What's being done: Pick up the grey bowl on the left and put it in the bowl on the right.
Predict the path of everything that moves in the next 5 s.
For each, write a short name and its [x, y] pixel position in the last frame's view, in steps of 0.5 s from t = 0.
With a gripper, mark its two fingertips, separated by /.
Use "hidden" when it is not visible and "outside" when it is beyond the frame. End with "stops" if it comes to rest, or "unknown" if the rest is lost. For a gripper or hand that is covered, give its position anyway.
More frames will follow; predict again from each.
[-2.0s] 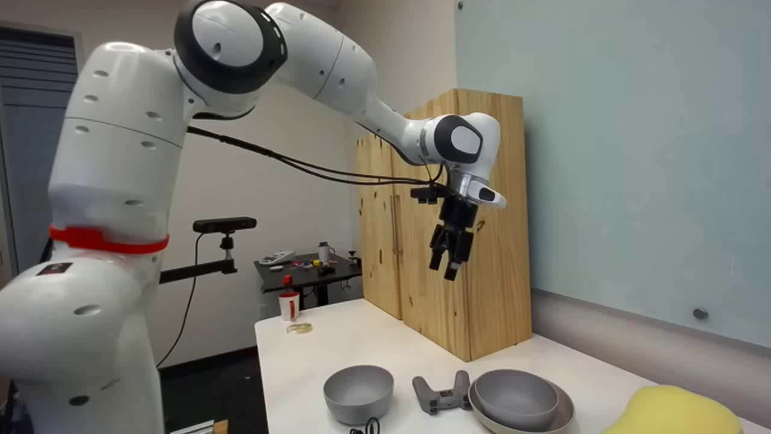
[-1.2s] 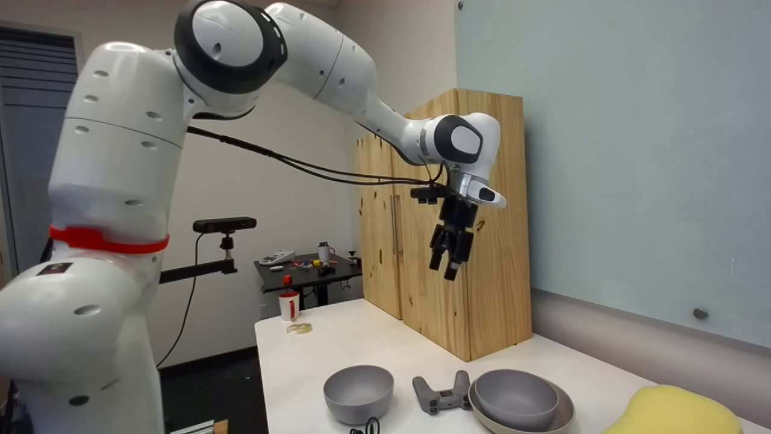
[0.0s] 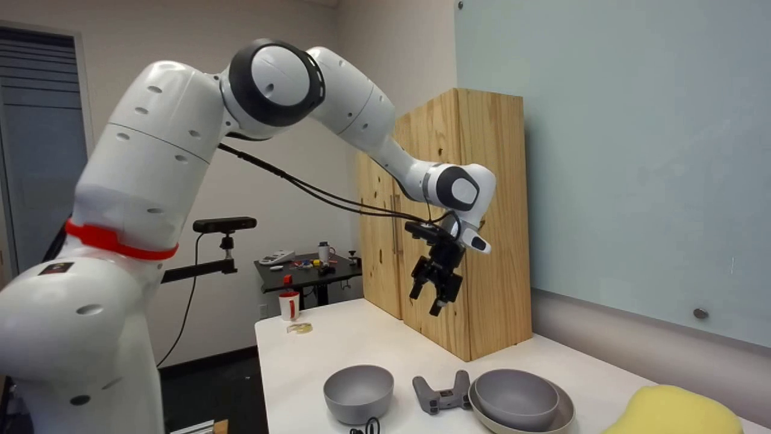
gripper: [434, 314]/[415, 299] [424, 328]/[399, 311] [410, 343]/[380, 330] [424, 349]/[391, 342] [405, 342]/[375, 333] [386, 358]/[353, 344] [389, 370]/[354, 355] [403, 371]/[368, 357] [403, 389]/[369, 371] [415, 393]/[381, 376] [411, 396]/[378, 378]

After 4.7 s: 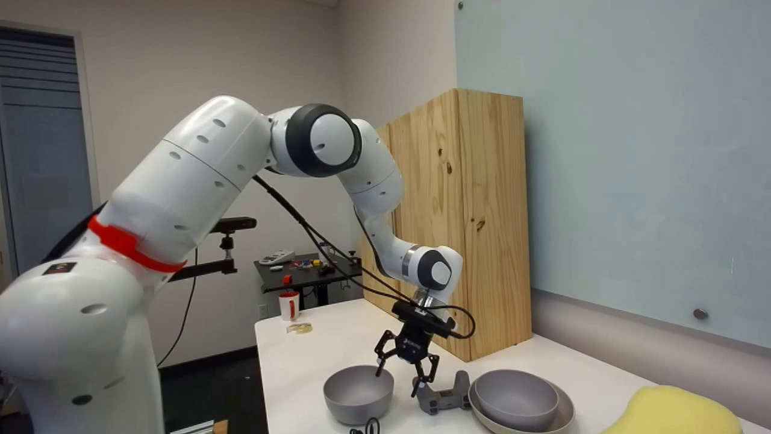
grey bowl: [359, 394] [359, 394] [359, 394] [362, 387] [374, 367] [405, 327] [440, 334] [468, 343] [489, 361] [508, 372] [514, 370]
gripper: [413, 394]/[380, 377] [409, 400]/[377, 381] [398, 406]/[383, 397] [392, 405]/[390, 404] [405, 378]/[403, 377] [436, 336]/[434, 335] [473, 342]/[471, 341] [505, 348]/[503, 347] [526, 363]/[524, 362] [548, 379]/[545, 378] [554, 372]/[552, 372]

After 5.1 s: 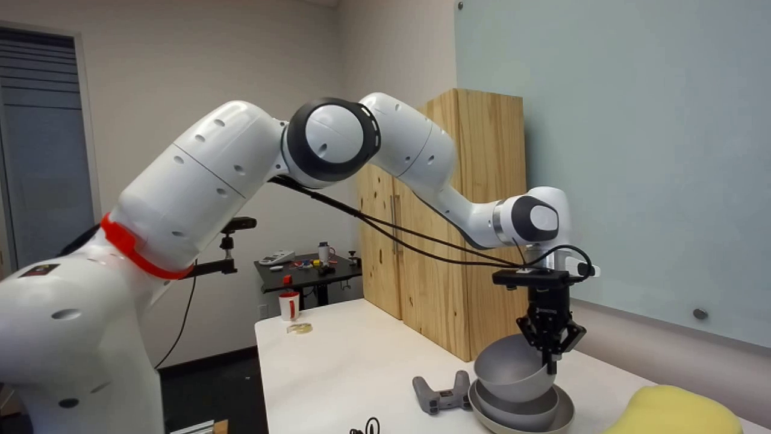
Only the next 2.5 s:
grey bowl: [514, 369] [516, 381] [517, 394] stops
gripper: [552, 373]/[550, 372] [548, 385]/[545, 384] [546, 376]/[522, 370] [511, 332]/[476, 322] [452, 315]/[425, 306] [417, 318]/[394, 311]

